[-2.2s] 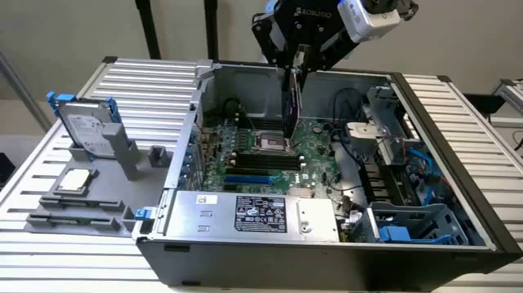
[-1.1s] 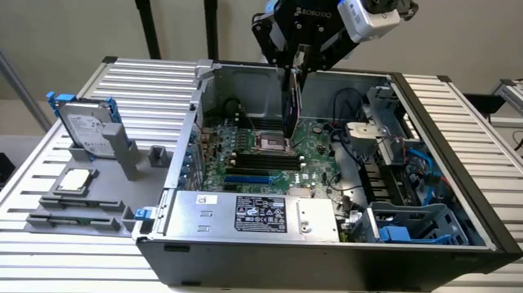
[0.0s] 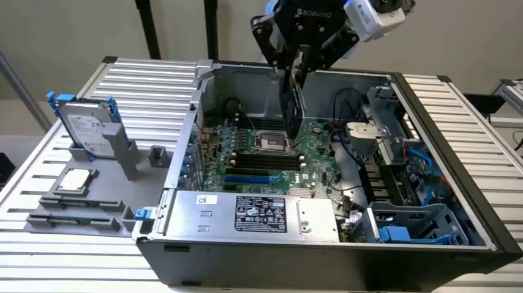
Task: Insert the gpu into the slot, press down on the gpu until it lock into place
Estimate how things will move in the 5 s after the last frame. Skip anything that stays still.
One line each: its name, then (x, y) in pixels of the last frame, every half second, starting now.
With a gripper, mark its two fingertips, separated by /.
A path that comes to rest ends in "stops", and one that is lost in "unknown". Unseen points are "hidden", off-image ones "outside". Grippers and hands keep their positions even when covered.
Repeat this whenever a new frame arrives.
gripper: (294, 87)/(283, 87) (293, 88)/(282, 88) (292, 88)/(282, 89) (292, 88)/(282, 90) (291, 89)/(281, 91) (290, 89)/(281, 92) (290, 89)/(281, 93) (289, 90)/(281, 93) (288, 90)/(281, 94) stops

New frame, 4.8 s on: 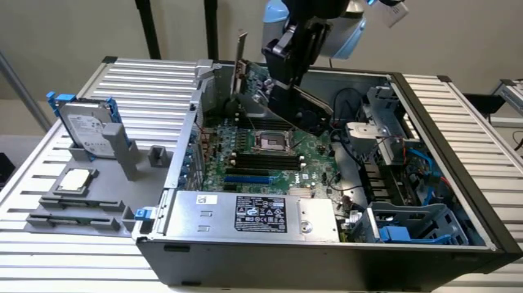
graphics card: (282, 98) (281, 100) (280, 101) (279, 102) (279, 104) (279, 105) (278, 107) (274, 112) (270, 116) (266, 120) (262, 125)
gripper: (287, 92)/(282, 97) (287, 94)/(282, 99) (286, 95)/(282, 101) (285, 97)/(283, 103) (284, 98)/(283, 105) (284, 99)/(283, 107) (284, 101)/(284, 108) (281, 103)/(281, 110) (275, 108)/(275, 116) (270, 114)/(270, 122) (265, 119)/(264, 127)

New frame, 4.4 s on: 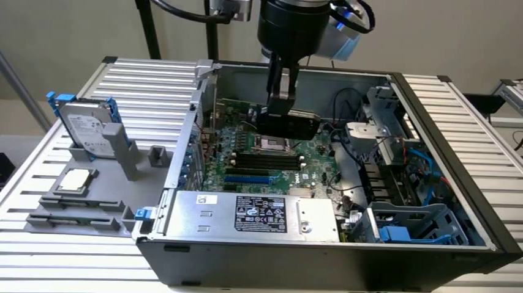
graphics card: (266, 119) (263, 124) (259, 129) (256, 133) (255, 136) (253, 140) (252, 143) (250, 147) (249, 150) (248, 154) (247, 157)
gripper: (271, 113)/(271, 120) (266, 118)/(266, 126) (261, 122)/(260, 130) (260, 126)/(259, 134) (259, 130)/(258, 138) (257, 134)/(257, 142) (257, 137)/(257, 145) (256, 140)/(256, 148) (255, 144)/(256, 152) (254, 147)/(254, 155) (253, 150)/(253, 158)

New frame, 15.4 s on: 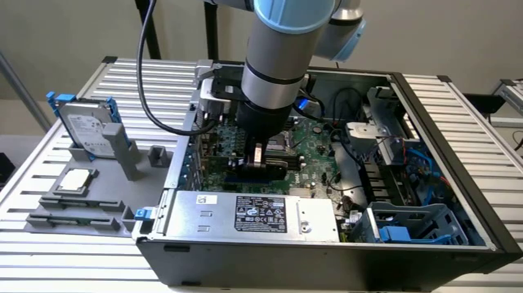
gripper: (248, 160)/(248, 168) (248, 160)/(248, 168) (247, 160)/(247, 167) (247, 160)/(247, 167) (247, 161)/(247, 169) (247, 163)/(247, 171) (246, 164)/(246, 171) (246, 164)/(246, 172) (246, 159)/(246, 170) (247, 152)/(247, 163) (245, 151)/(245, 155)

